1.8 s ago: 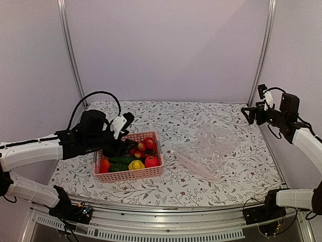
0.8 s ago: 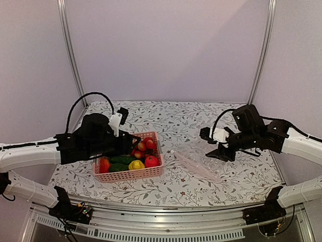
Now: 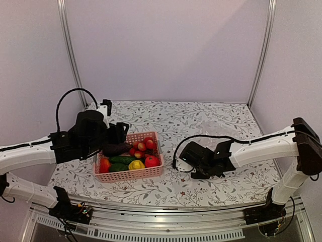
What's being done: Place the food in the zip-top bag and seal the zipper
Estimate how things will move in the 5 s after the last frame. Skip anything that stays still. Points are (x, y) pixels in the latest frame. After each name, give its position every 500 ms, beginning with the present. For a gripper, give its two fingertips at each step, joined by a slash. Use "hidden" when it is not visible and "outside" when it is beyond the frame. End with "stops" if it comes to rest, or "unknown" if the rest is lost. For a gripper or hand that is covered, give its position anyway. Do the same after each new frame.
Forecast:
clear zip-top bag: (209, 149) (212, 144) (216, 135) (212, 118) (211, 115) (211, 115) (212, 111) (222, 103) (226, 102) (217, 113) (217, 113)
long red-orange pepper: (104, 166) (104, 166) (104, 166) (104, 166) (104, 166) (104, 166) (104, 166) (104, 166) (104, 166) (104, 166) (103, 175)
robot's left gripper: (115, 127)/(129, 127) (118, 125)/(132, 125) (129, 122)/(143, 121) (165, 119)/(179, 117) (185, 121)/(197, 117) (193, 120)/(193, 120) (196, 120)/(197, 119) (188, 119)/(203, 122) (151, 152)/(160, 161) (130, 164)/(138, 175) (131, 169)/(134, 173)
robot's right gripper: (196, 169)/(197, 157) (199, 159)/(202, 147) (207, 146)/(207, 145) (208, 112)/(208, 112) (203, 117)/(203, 117) (205, 116)/(205, 116) (217, 100)/(217, 100) (228, 97)/(228, 97) (240, 92)/(240, 92) (224, 112)/(224, 112) (224, 114)/(224, 114)

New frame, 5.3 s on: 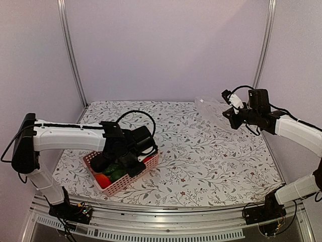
pink plastic basket: (121, 165) (129, 159) (136, 151) (144, 143) (140, 147) (136, 151) stops
yellow pear-shaped fruit: hidden hidden hidden (159, 140) (155, 142) (151, 144) stops
round green vegetable: (118, 175) (129, 169) (141, 161) (152, 153) (150, 156) (148, 159) stops
green cucumber: (116, 167) (125, 161) (134, 155) (142, 148) (140, 151) (137, 155) stops
dark purple eggplant: (101, 161) (108, 157) (117, 152) (126, 147) (123, 152) (120, 158) stops
red tomato: (146, 159) (152, 150) (158, 141) (163, 132) (157, 133) (151, 135) (148, 136) (148, 136) (148, 136) hidden hidden
bunch of small red fruits: hidden hidden hidden (145, 130) (140, 133) (133, 137) (131, 138) stops
long red-orange pepper: (103, 181) (115, 175) (127, 168) (140, 161) (141, 165) (141, 169) stops
robot's left gripper: (137, 170)/(137, 171) (165, 147)/(165, 147) (151, 134)/(161, 136) (121, 126)/(129, 127) (127, 130)/(129, 130) (118, 139)/(119, 139) (109, 137)/(118, 138) (134, 125)/(148, 128) (143, 132)/(155, 135) (146, 136)/(155, 138) (147, 140)/(155, 143)

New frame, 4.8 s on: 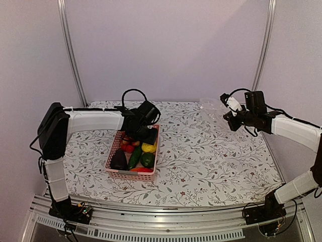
clear zip-top bag: (217, 116) (217, 116) (217, 117) (215, 118) (215, 119) (217, 121) (219, 123) (224, 116) (232, 103) (220, 122) (216, 127)
yellow pear-shaped fruit: (149, 145) (149, 145) (157, 130) (187, 124) (211, 117) (213, 119) (216, 125) (233, 128) (240, 113) (233, 125) (228, 129)
robot's left gripper: (146, 138)/(155, 141) (148, 139)/(154, 140) (147, 120)/(154, 122) (183, 119)/(190, 122) (204, 111)/(211, 114) (203, 110)/(210, 113) (199, 107)/(214, 112) (188, 112)/(206, 120) (148, 134)/(165, 140) (128, 141)/(145, 145) (128, 143)/(144, 148)
robot's right gripper: (224, 117)/(224, 117) (224, 118)/(224, 118) (223, 121)/(223, 121) (218, 116)/(218, 116) (214, 116)/(214, 116) (217, 112)/(217, 112) (217, 110)/(217, 110) (239, 88)/(239, 88) (230, 98)/(230, 98) (214, 123)/(214, 123) (215, 120)/(215, 120)

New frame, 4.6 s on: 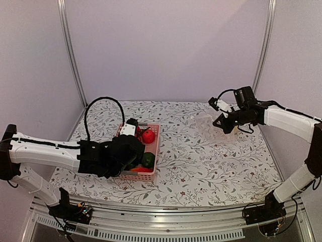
clear zip-top bag: (217, 128) (216, 126) (215, 125) (215, 125) (215, 125) (215, 125) (215, 125) (215, 125) (215, 125) (214, 126) (210, 118)
yellow pear-shaped fruit: (231, 129) (227, 129) (223, 129) (223, 129) (223, 129) (223, 129) (223, 129) (223, 129) (223, 129) (220, 130) (214, 127)
round green vegetable: (147, 160) (147, 160) (147, 160) (147, 160) (147, 160) (147, 160) (147, 160) (147, 160) (147, 160) (145, 147) (167, 114)
robot's left gripper: (126, 141)/(142, 145) (130, 143)/(146, 148) (112, 131)/(136, 135) (97, 119)/(119, 120) (117, 139)/(131, 141) (119, 151)/(133, 153) (134, 153)/(147, 155) (138, 155)/(153, 158) (141, 158)/(154, 160) (139, 145)/(150, 147) (162, 113)/(173, 119)
robot's right gripper: (214, 124)/(214, 124) (215, 120)/(215, 120) (215, 120)/(215, 120) (214, 120)/(214, 120) (214, 121)/(214, 121) (214, 121)/(214, 121) (214, 121)/(214, 121) (215, 120)/(215, 120) (215, 120)/(215, 120) (214, 122)/(214, 122) (213, 110)/(213, 110)

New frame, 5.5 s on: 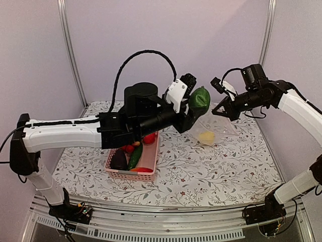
clear zip-top bag: (210, 126) (209, 128) (211, 128) (216, 121) (231, 105) (226, 125) (223, 129) stops
yellow pear-shaped fruit: (206, 138) (203, 142) (209, 146) (216, 139) (235, 119) (240, 130) (233, 132) stops
round green vegetable: (199, 101) (206, 113) (198, 138) (203, 132) (224, 112) (227, 129) (222, 129) stops
robot's left gripper: (193, 100)/(204, 109) (201, 103)/(213, 113) (191, 94)/(211, 107) (193, 101)/(214, 117) (160, 126)/(180, 137) (134, 129)/(155, 136) (125, 136)/(144, 142) (128, 149)/(141, 153) (128, 149)/(140, 153) (131, 152)/(143, 157) (131, 156)/(142, 160)
robot's right gripper: (213, 112)/(213, 112) (213, 112)/(213, 112) (213, 110)/(213, 110) (228, 98)/(228, 98) (233, 95)/(233, 95) (221, 117)/(221, 117) (220, 122)/(220, 122) (218, 123)/(218, 123) stops

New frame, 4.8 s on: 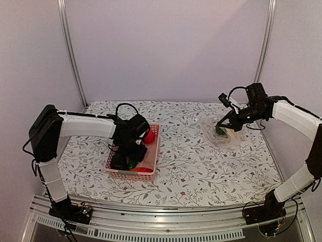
clear zip-top bag: (221, 131) (221, 131) (221, 132) (221, 132) (215, 131) (210, 135) (210, 140) (210, 141) (214, 127) (221, 116) (222, 126)
yellow pear-shaped fruit: (233, 132) (233, 132) (233, 132) (233, 132) (223, 136) (214, 144) (210, 153) (211, 151) (214, 148) (228, 132) (236, 130)
round green vegetable: (221, 129) (221, 129) (221, 129) (221, 129) (213, 133) (201, 143) (195, 151) (193, 153) (196, 144) (212, 126) (219, 126)
green cucumber: (135, 156) (135, 155) (134, 149) (138, 134) (163, 109) (187, 105) (208, 109) (204, 141) (206, 145) (220, 131) (223, 135)
robot's left gripper: (131, 155)/(143, 159) (133, 157)/(141, 161) (132, 150)/(139, 152) (135, 136)/(142, 139) (158, 116)/(166, 121) (181, 108)/(188, 117) (209, 107)/(215, 117) (209, 106)/(221, 125) (191, 98)/(208, 117) (141, 135)/(158, 144) (120, 146)/(137, 152)
robot's right gripper: (218, 124)/(218, 124) (218, 125)/(218, 125) (218, 125)/(218, 125) (218, 125)/(218, 125) (214, 123)/(214, 123) (212, 122)/(212, 122) (213, 121)/(213, 121) (213, 122)/(213, 122) (217, 111)/(217, 111) (233, 85)/(233, 85) (217, 121)/(217, 121)

